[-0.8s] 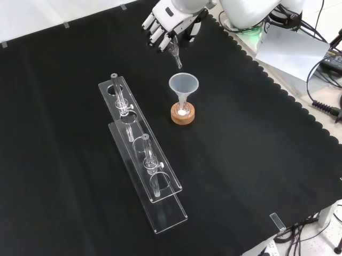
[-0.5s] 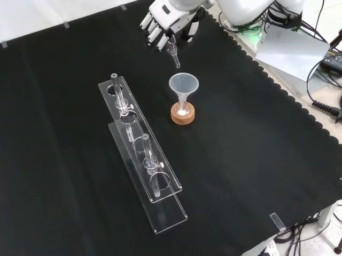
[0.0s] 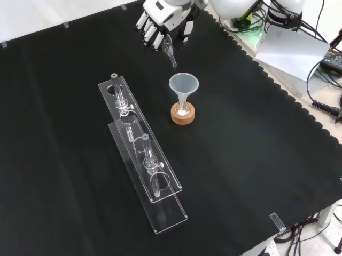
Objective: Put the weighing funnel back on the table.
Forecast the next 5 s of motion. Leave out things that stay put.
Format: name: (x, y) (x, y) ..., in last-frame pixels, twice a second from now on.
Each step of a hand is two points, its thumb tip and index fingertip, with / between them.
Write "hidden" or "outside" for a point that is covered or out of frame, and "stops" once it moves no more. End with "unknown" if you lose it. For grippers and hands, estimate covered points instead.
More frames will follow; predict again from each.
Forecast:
clear glass weighing funnel: (168, 49) (161, 45) (154, 42) (150, 43) (148, 49) (145, 60) (143, 70) (143, 75) (144, 80) (144, 84) (142, 87)
white five-fingered robot hand: (179, 46)/(156, 50) (171, 44)/(148, 45) (165, 43)/(141, 42) (161, 43)/(137, 43) (158, 49)/(135, 49) (155, 60)/(133, 60) (153, 70)/(132, 71) (154, 75)/(133, 77) (155, 79)/(134, 82) (154, 83)/(133, 86) (152, 86)/(132, 89)

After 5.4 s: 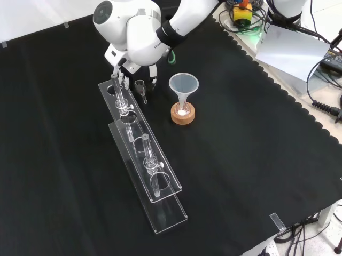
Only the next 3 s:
white five-fingered robot hand: (151, 89)/(131, 91) (151, 89)/(131, 91) (150, 88)/(126, 90) (150, 87)/(121, 88) (151, 78)/(117, 78) (152, 64)/(116, 63) (155, 54)/(119, 52)

